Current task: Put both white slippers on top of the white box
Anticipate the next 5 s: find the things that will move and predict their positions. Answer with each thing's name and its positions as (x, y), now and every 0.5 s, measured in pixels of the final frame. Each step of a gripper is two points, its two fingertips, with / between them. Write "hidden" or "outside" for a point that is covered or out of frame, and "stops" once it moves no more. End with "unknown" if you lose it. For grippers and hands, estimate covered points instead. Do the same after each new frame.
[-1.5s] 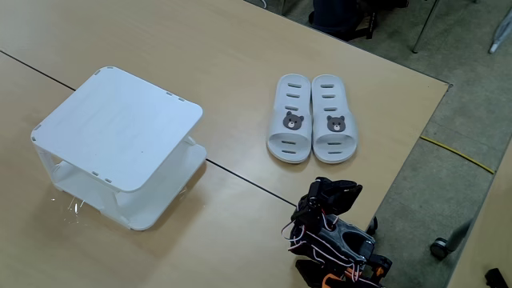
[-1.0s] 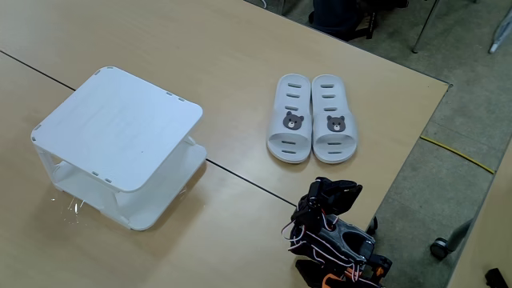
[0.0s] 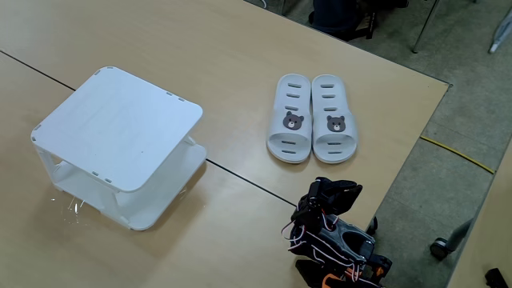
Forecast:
white slipper with bear face: (290, 119) (290, 119) (290, 119) (290, 119) (290, 119) (290, 119) (290, 119) (290, 118) (289, 118) (294, 66) (278, 46)
black robot gripper: (361, 186)/(358, 190) (306, 179)/(304, 184) (251, 173)/(250, 178) (234, 168)/(234, 172) (279, 149)/(277, 156) (294, 137)/(289, 149) (295, 123)/(289, 136) (292, 106)/(287, 125) (290, 108)/(287, 121) (299, 53)/(296, 61) (284, 33)/(280, 43)

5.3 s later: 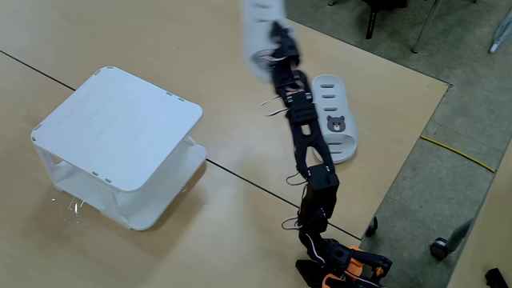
white slipper with bear face: (268, 34) (207, 67) (146, 101) (115, 124) (103, 139) (98, 144) stops
black robot gripper: (275, 22)/(270, 32) (218, 53)/(216, 64) (160, 84)/(161, 95) (127, 103)/(130, 116) (111, 115)/(114, 130) (104, 119)/(111, 143) (114, 124)/(124, 152) (147, 128)/(152, 154) (187, 112)/(185, 121) (218, 135)/(214, 140) (246, 151)/(244, 155)

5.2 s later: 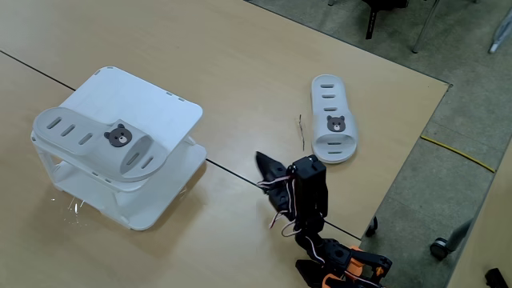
white slipper with bear face: (333, 119) (333, 119) (333, 119) (333, 118) (332, 117) (334, 106) (341, 77) (334, 45) (304, 26) (203, 56) (162, 79)
black robot gripper: (258, 151)/(256, 156) (332, 154)/(330, 158) (335, 146)/(329, 156) (337, 128)/(330, 141) (338, 114)/(332, 128) (340, 96)/(335, 108) (343, 62)/(340, 72) (335, 29)/(331, 39) (301, 13)/(298, 23) (207, 42)/(206, 54) (170, 64)/(170, 76)

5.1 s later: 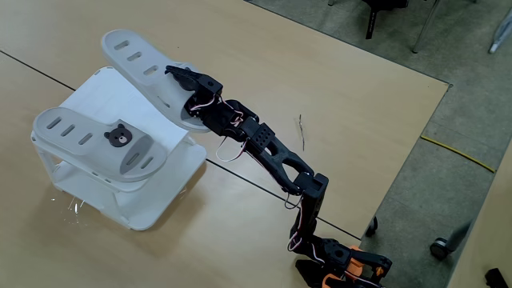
white slipper with bear face: (158, 82) (149, 88) (140, 94) (134, 100) (136, 103) stops
black robot gripper: (166, 68)/(166, 80) (155, 73)/(155, 86) (143, 79)/(144, 92) (133, 85)/(135, 99) (131, 91)/(136, 109) (130, 94)/(138, 118) (142, 98)/(150, 121) (174, 110)/(177, 128) (238, 136)/(240, 150) (302, 163)/(302, 172) (354, 184)/(352, 189)

